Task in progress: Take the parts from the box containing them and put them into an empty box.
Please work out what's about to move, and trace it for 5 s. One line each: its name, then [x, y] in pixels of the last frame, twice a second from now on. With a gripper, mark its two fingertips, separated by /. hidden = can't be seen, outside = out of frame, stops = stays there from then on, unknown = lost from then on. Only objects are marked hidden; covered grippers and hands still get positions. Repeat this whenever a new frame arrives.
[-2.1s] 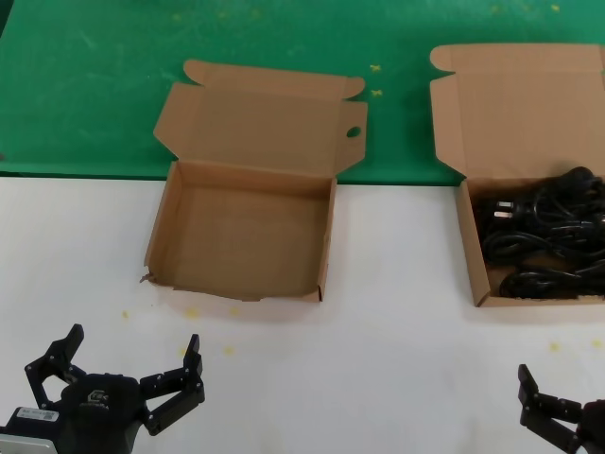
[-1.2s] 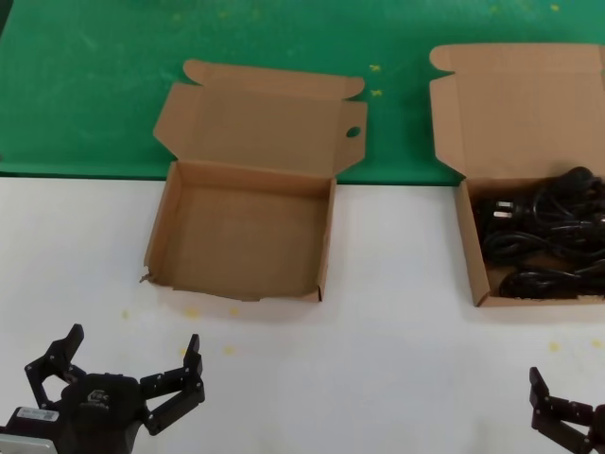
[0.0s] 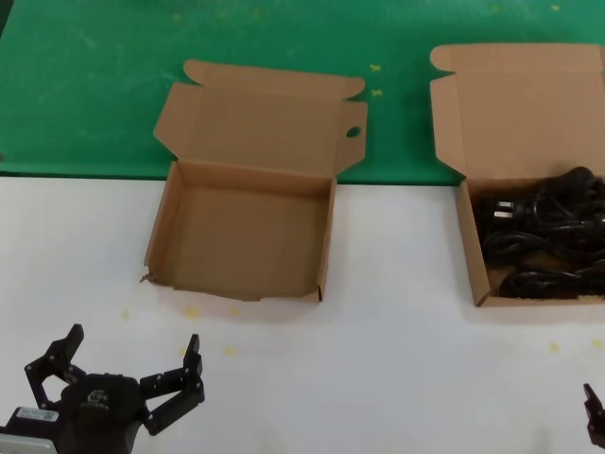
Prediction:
bundled black power cord: [554, 216] [554, 216] [554, 216] [554, 216] [554, 216] [554, 216] [554, 216] [554, 216] [555, 213] [558, 206] [559, 202]
robot's right gripper: [592, 390]/outside outside outside outside outside outside [586, 256]/outside [600, 351]/outside outside outside outside

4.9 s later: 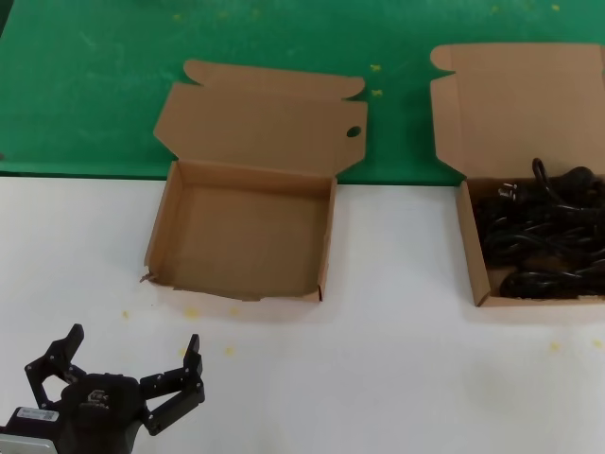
bundled black power cord: [559, 203] [561, 197] [557, 194] [552, 195] [553, 197] [552, 200] [544, 197] [536, 189] [481, 166] [372, 146] [273, 134]
robot's right gripper: outside outside [603, 264]/outside [597, 261]/outside [602, 257]/outside outside [598, 235]/[601, 227] [591, 208]/[594, 201] [536, 180]/[539, 171] [402, 153]/[405, 145] [300, 148]/[303, 141]

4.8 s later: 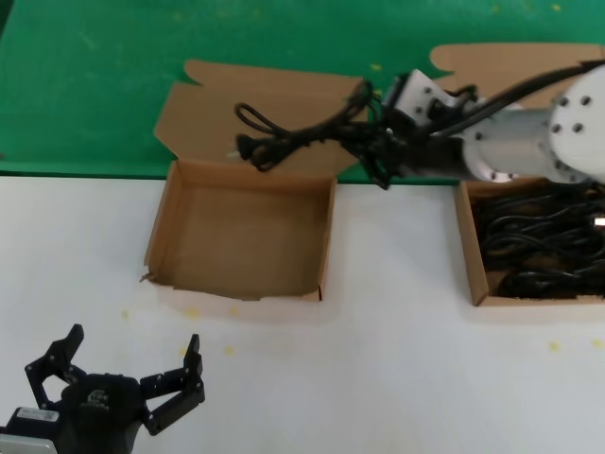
bundled black power cord: [304, 134] [225, 132] [208, 140] [236, 212] stops
robot's right gripper: [335, 148]/[338, 141] [261, 150]/[264, 143] [247, 162]/[250, 155] [251, 184]/[260, 167] [282, 202]/[302, 165] [335, 222]/[376, 154] [315, 246]/[371, 169] [313, 263]/[383, 196] [347, 280]/[429, 228] [413, 309]/[503, 276] [501, 359]/[603, 344]

